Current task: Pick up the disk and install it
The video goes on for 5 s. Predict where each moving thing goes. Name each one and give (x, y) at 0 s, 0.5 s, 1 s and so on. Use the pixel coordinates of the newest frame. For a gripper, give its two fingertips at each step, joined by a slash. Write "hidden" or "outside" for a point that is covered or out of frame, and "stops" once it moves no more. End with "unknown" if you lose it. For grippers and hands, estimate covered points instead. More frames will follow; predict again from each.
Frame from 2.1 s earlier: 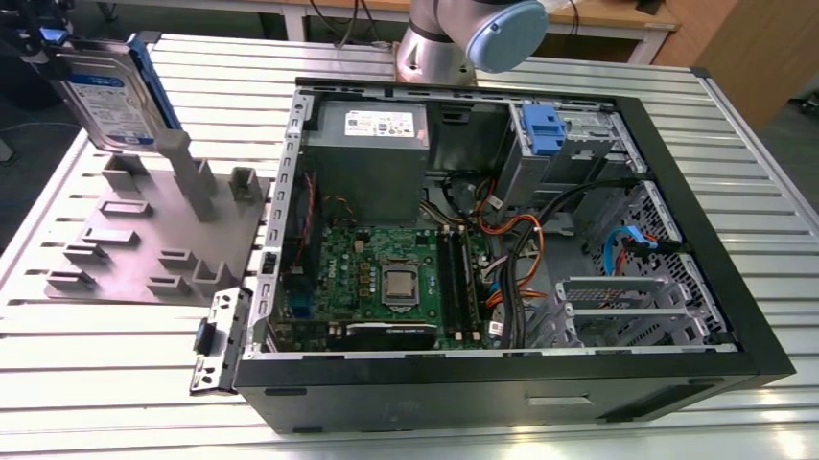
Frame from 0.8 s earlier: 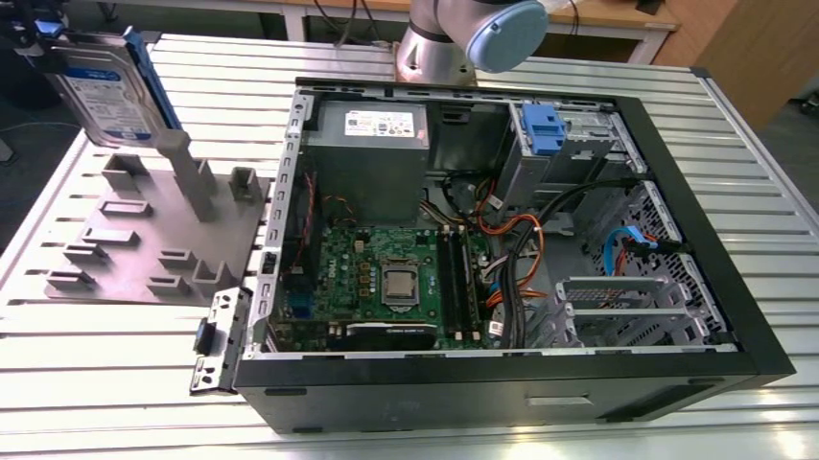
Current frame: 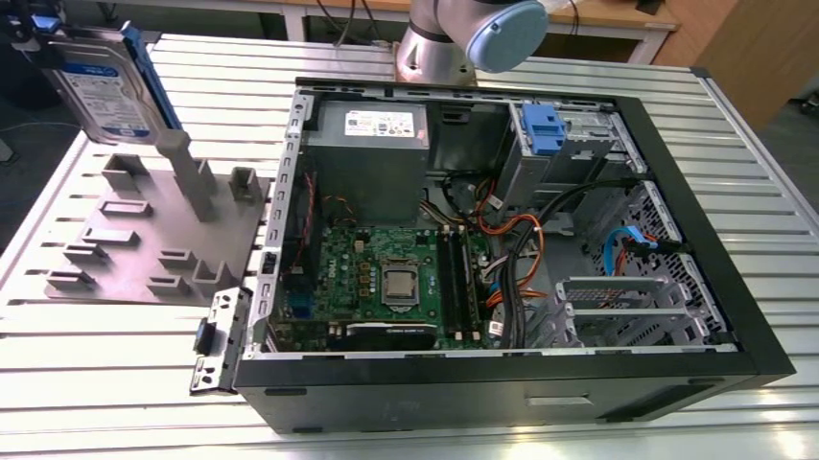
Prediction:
hard disk in blue caddy: (109, 87) (108, 85) (107, 83) (106, 80) (104, 78) (102, 74) (101, 72) stops
gripper: (71, 53)/(58, 69) (70, 50)/(57, 66) (68, 47)/(55, 63) (66, 44)/(53, 59) (64, 41)/(50, 56) (62, 37)/(48, 52) (59, 32)/(45, 47) (58, 30)/(44, 45) stops

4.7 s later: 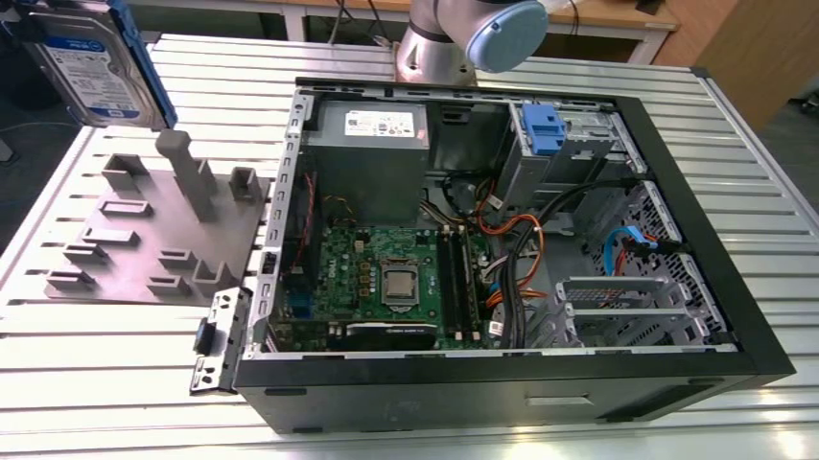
hard disk in blue caddy: (99, 68) (97, 66) (95, 64) (93, 60) (91, 55) (89, 51) (87, 47) (84, 43) (81, 38) (78, 32) (75, 27)
gripper: (56, 27)/(42, 43) (55, 25)/(41, 41) (53, 22)/(38, 37) (50, 17)/(35, 32) (47, 12)/(32, 27) (43, 5)/(28, 20) outside/(23, 13) outside/(18, 6) outside outside outside

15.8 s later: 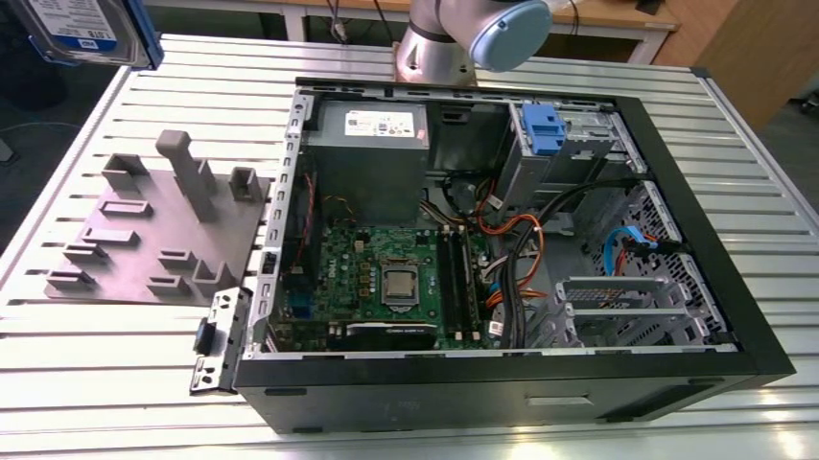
hard disk in blue caddy: (82, 13) (83, 13) (85, 13) (86, 13) (88, 13) (90, 13) (91, 13) (93, 13) stops

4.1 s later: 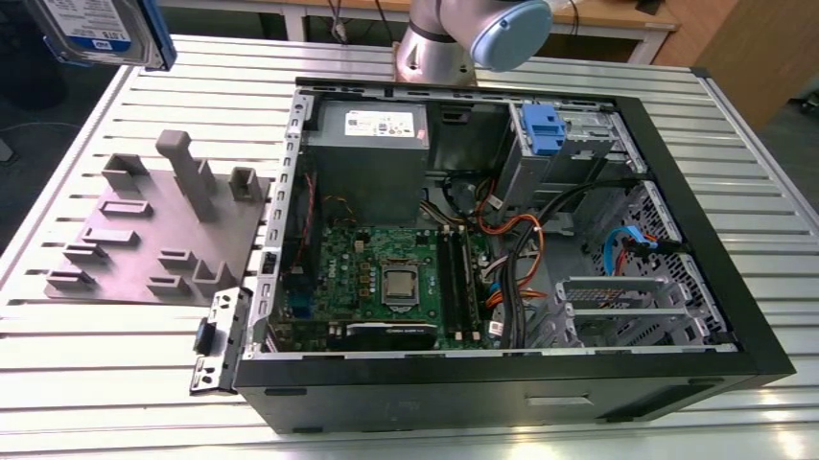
hard disk in blue caddy: (96, 13) (98, 13) (100, 13) (102, 13) (104, 13) (106, 13) (108, 13) (111, 13) (114, 13) stops

